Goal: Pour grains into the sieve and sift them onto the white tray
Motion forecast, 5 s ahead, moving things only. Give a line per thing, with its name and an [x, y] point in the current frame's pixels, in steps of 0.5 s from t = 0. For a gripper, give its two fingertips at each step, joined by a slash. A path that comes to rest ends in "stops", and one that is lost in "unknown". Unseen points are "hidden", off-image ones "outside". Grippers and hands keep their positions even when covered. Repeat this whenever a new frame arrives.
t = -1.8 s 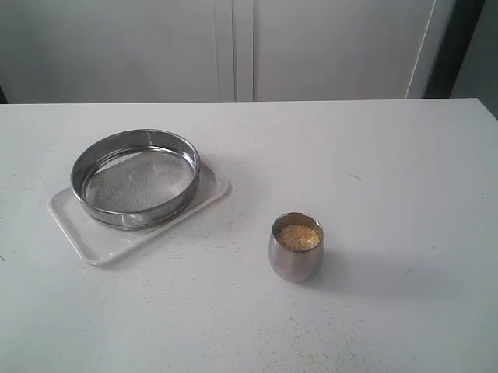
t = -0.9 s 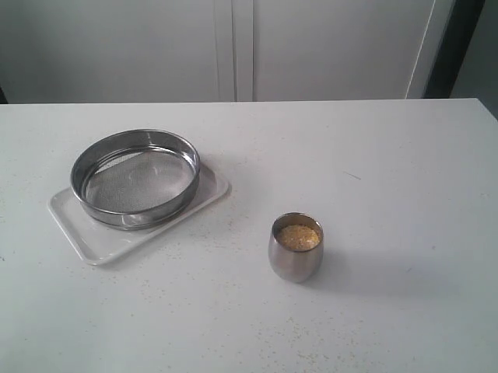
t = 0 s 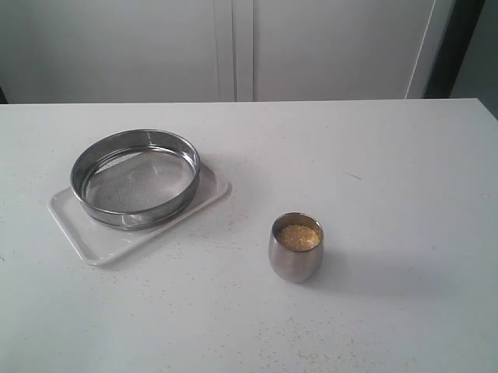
robot's right gripper: outside [474, 193]/[474, 193] [405, 232]/[405, 232] [342, 258]/[342, 258] [320, 280]/[352, 246] [311, 279]/[353, 237] [291, 262]/[330, 218] [285, 277]/[321, 237] [263, 262]/[296, 219] [264, 274]/[295, 235] [266, 270]/[292, 238]

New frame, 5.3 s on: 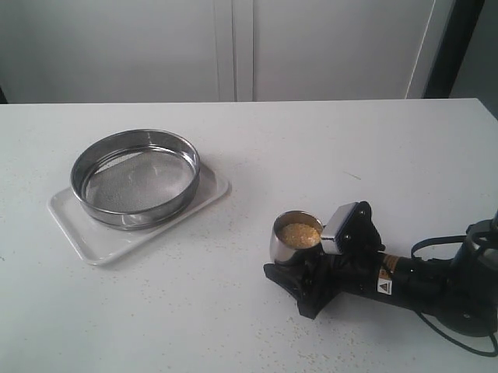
small steel cup: [297, 245] [300, 242] [302, 224] [297, 191] [262, 159] [212, 130] [186, 117] [169, 118] [163, 114] [158, 112] [155, 115]
robot's right gripper: [266, 270]/[292, 238] [268, 265]/[294, 236] [269, 244]/[298, 218] [268, 211]/[299, 190] [225, 186]/[259, 165] [174, 152]/[214, 140] [150, 135]/[194, 133] [136, 136]/[180, 134] [130, 116]/[175, 113] [135, 133]/[178, 125] [146, 136]/[184, 114]

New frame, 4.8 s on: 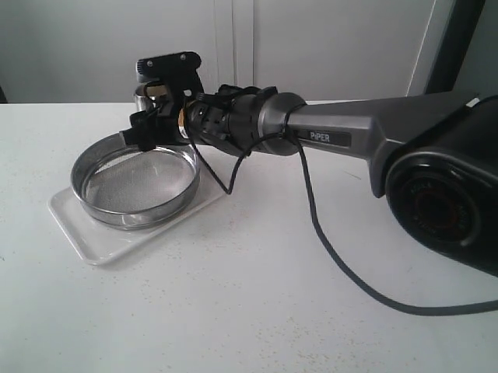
small steel cup: [156, 111] [153, 122] [158, 127] [162, 129] [160, 126] [158, 124] [156, 121] [160, 124] [163, 127] [161, 126] [156, 126]
robot's right gripper: [138, 128]/[180, 115] [145, 142]/[177, 111] [157, 150]/[183, 115] [169, 153]/[190, 114] [162, 160]/[180, 118] [166, 149]/[181, 107] [168, 142]/[179, 98] [171, 132]/[177, 87] [184, 143]/[185, 99] [183, 137]/[178, 94] [176, 136]/[167, 93]

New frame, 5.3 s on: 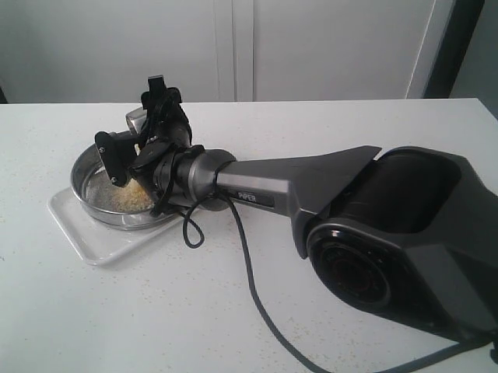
small steel cup: [153, 126] [160, 124] [162, 122] [167, 121] [169, 118] [161, 112] [153, 115] [149, 117] [147, 117] [146, 115] [147, 113]
robot's right gripper: [173, 137]/[164, 94] [187, 132]/[168, 91] [188, 131]/[167, 91] [195, 128]/[168, 90] [194, 127]/[164, 91] [188, 116]/[157, 80] [178, 118]/[142, 85] [175, 119]/[139, 87] [171, 121]/[138, 87] [172, 121]/[144, 83] [174, 120]/[149, 80]

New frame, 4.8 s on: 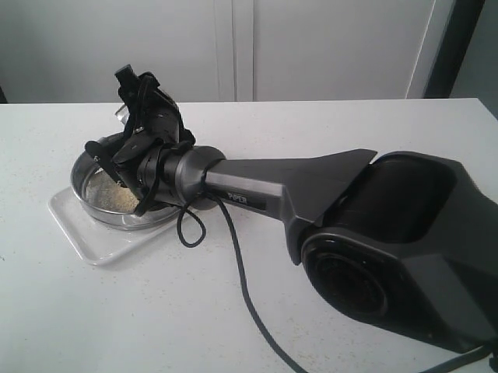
small steel cup: [146, 114] [151, 111] [160, 113] [157, 116] [135, 115] [128, 119] [149, 113] [212, 101] [269, 104] [332, 113] [365, 131]
robot's right gripper: [173, 121]/[147, 81] [176, 119]/[160, 75] [185, 130]/[186, 86] [172, 138]/[191, 97] [137, 144]/[172, 111] [122, 150]/[162, 123] [143, 143]/[184, 119] [198, 128]/[239, 109] [248, 124]/[289, 109] [308, 132]/[350, 125] [336, 148]/[377, 142]

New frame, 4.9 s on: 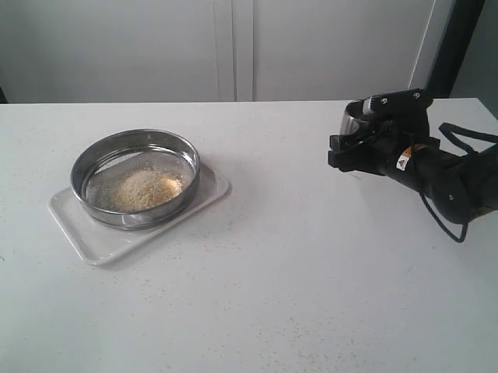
small steel cup: [362, 127] [376, 148] [379, 165] [382, 166] [385, 168] stops
robot's right gripper: [334, 144]/[375, 138] [348, 161]/[389, 157] [352, 174]/[393, 172] [355, 175]/[396, 174] [352, 175]/[400, 173] [352, 167]/[401, 165] [357, 134]/[408, 131] [365, 117]/[418, 114] [404, 127]/[413, 126] [430, 144]/[430, 144] [454, 159]/[454, 159]

